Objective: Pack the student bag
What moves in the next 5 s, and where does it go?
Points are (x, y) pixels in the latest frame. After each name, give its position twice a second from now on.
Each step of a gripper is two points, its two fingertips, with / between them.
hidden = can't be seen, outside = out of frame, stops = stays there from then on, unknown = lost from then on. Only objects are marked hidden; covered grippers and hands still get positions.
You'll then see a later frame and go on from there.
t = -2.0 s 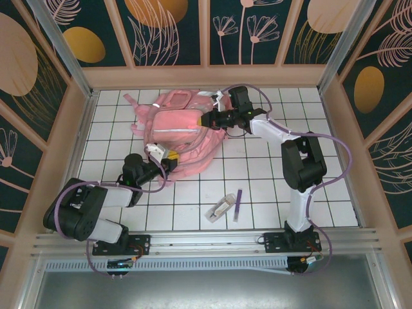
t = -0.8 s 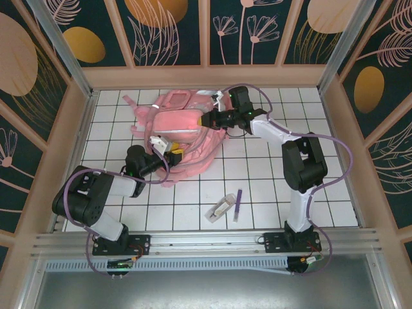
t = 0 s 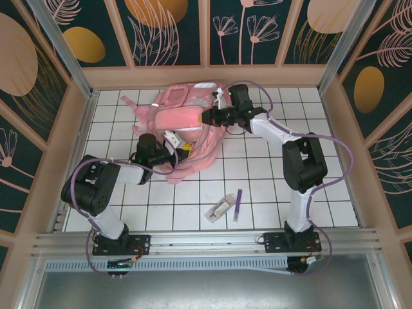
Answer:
pink backpack: (185, 127) (192, 129) (194, 129) (194, 129) (195, 128) (196, 127) (202, 128) (208, 128) (219, 125) (222, 124) (223, 123)
robot's left gripper: (191, 147)/(192, 148) (189, 144)/(189, 144) (189, 152)/(189, 152) (186, 144)/(191, 151) (191, 146)/(195, 152) (196, 147)/(196, 147) (190, 148)/(191, 148) (171, 144)/(171, 144) (184, 133)/(190, 139) (197, 135)/(200, 141) (200, 138)/(204, 143)
robot's right gripper: (199, 120)/(199, 120) (208, 121)/(209, 121) (210, 123)/(211, 123) (211, 124)/(211, 124) (211, 123)/(211, 123) (210, 122)/(211, 122) (216, 123)/(216, 123) (228, 123)/(228, 123) (243, 121)/(243, 121) (239, 122)/(240, 122) (247, 119)/(255, 120)

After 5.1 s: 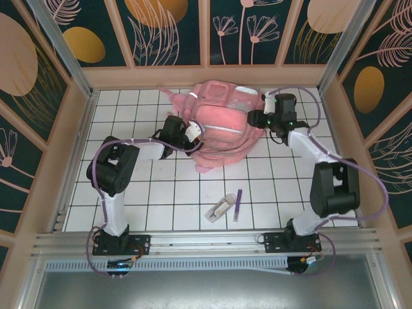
pink backpack: (223, 122) (220, 131) (218, 133) (219, 133) (219, 133) (218, 135) (217, 136) (217, 135) (218, 138) (218, 141) (218, 145)
robot's left gripper: (201, 140)/(203, 143) (199, 155)/(199, 155) (196, 163)/(196, 163) (193, 158)/(196, 161) (192, 143)/(198, 152) (196, 140)/(202, 148) (193, 150)/(197, 155) (195, 146)/(201, 152) (200, 148)/(200, 148) (183, 141)/(183, 141) (175, 130)/(184, 134)
robot's right gripper: (249, 116)/(258, 116) (212, 147)/(214, 135) (212, 155)/(211, 142) (213, 153)/(213, 150) (213, 139)/(213, 139) (211, 142)/(211, 142) (211, 141)/(211, 141) (209, 144)/(209, 143) (211, 143)/(211, 142) (214, 141)/(214, 141) (210, 138)/(210, 138)

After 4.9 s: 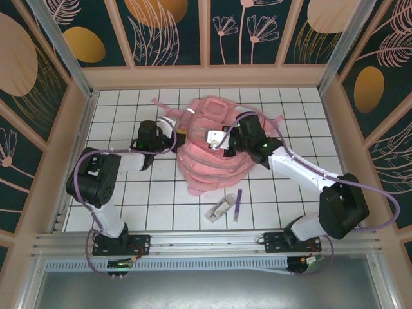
pink backpack: (219, 144) (217, 151) (217, 151) (209, 148) (197, 147) (193, 148) (194, 148) (195, 149) (196, 146) stops
clear plastic stationery case: (221, 208) (220, 209) (220, 209) (220, 209) (220, 209) (220, 210) (209, 185) (196, 153) (194, 140) stops
purple pen: (238, 205) (239, 205) (239, 205) (239, 205) (239, 205) hidden hidden (268, 216) stops
robot's left gripper: (184, 133)/(185, 134) (175, 123)/(188, 138) (191, 123)/(194, 139) (193, 129)/(194, 131) (172, 129)/(173, 130) (170, 135)/(171, 137) (172, 136)/(173, 137) (177, 137)/(178, 138) (178, 137)/(179, 138) stops
robot's right gripper: (211, 141)/(211, 140) (215, 133)/(215, 133) (213, 136)/(213, 135) (209, 159)/(208, 141) (223, 211)/(214, 194) (227, 220)/(218, 203) (225, 214)/(220, 205) (199, 160)/(198, 150) (198, 155)/(198, 131) (219, 132)/(241, 120) (254, 188)/(275, 199)

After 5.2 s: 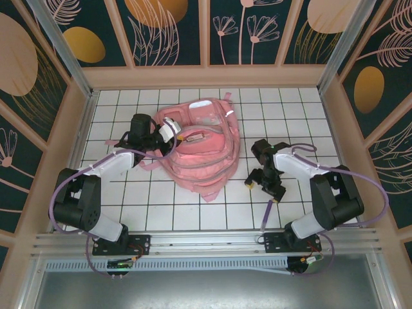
pink backpack: (198, 144) (198, 144) (198, 144) (205, 142) (207, 142) (207, 141) (207, 140) (200, 133) (198, 132) (200, 132) (202, 132)
clear plastic stationery case: (195, 137) (195, 137) (195, 137) (203, 136) (207, 135) hidden hidden hidden hidden hidden hidden
purple pen: (266, 216) (255, 206) (238, 186) (218, 146) (211, 142) hidden hidden hidden hidden hidden hidden
robot's left gripper: (182, 136)/(182, 138) (182, 137)/(182, 138) (182, 137)/(182, 138) (190, 135)/(191, 136) (195, 136)/(198, 138) (194, 124)/(197, 137) (189, 143)/(189, 153) (198, 165)/(196, 174) (198, 136)/(198, 146) (196, 144)/(195, 154) (199, 148)/(199, 148)
robot's right gripper: (252, 189)/(272, 200) (257, 203)/(266, 209) (244, 176)/(246, 178) (226, 139)/(227, 142) (223, 132)/(228, 145) (248, 136)/(254, 147) (243, 144)/(244, 145) (235, 124)/(236, 125) (247, 113)/(252, 118) (249, 115)/(256, 123) (234, 139)/(246, 141)

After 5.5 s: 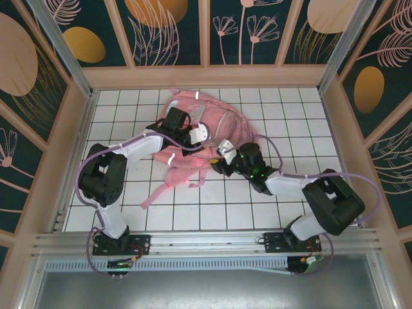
robot's left gripper: (205, 146)/(205, 146) (207, 146)/(207, 147) (208, 148)/(208, 148) (203, 147)/(203, 147) (180, 126)/(184, 147) (198, 144)/(199, 154) (194, 150)/(194, 150) (196, 146)/(196, 146) stops
robot's right gripper: (211, 160)/(217, 152) (211, 152)/(215, 149) (222, 151)/(222, 151) (237, 147)/(237, 147) (215, 152)/(215, 152) (205, 153)/(205, 153) (230, 137)/(230, 137) (210, 152)/(215, 143) (203, 151)/(207, 145) (209, 143)/(209, 143) (239, 135)/(239, 135)

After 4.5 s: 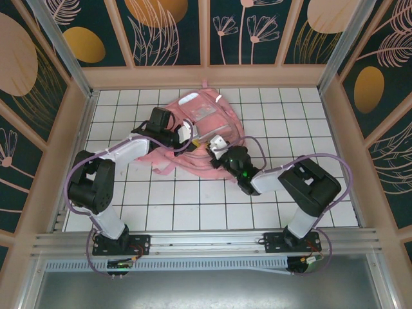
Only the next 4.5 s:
pink backpack: (200, 133) (201, 135) (198, 138) (190, 142) (190, 142) (199, 148) (208, 155) (211, 158) stops
robot's left gripper: (198, 144)/(199, 144) (195, 144)/(195, 144) (179, 126)/(185, 147) (195, 142)/(197, 151) (194, 150)/(194, 150) (197, 149)/(197, 150) (220, 157)/(215, 178) (139, 136)/(159, 148) (119, 143)/(142, 145) (113, 141)/(135, 139)
robot's right gripper: (209, 143)/(209, 143) (238, 136)/(239, 136) (225, 146)/(225, 146) (206, 150)/(206, 150) (214, 142)/(214, 142) (216, 139)/(219, 138) (272, 112)/(294, 117) (272, 144)/(295, 146) (278, 141)/(299, 143) (279, 138)/(301, 141)

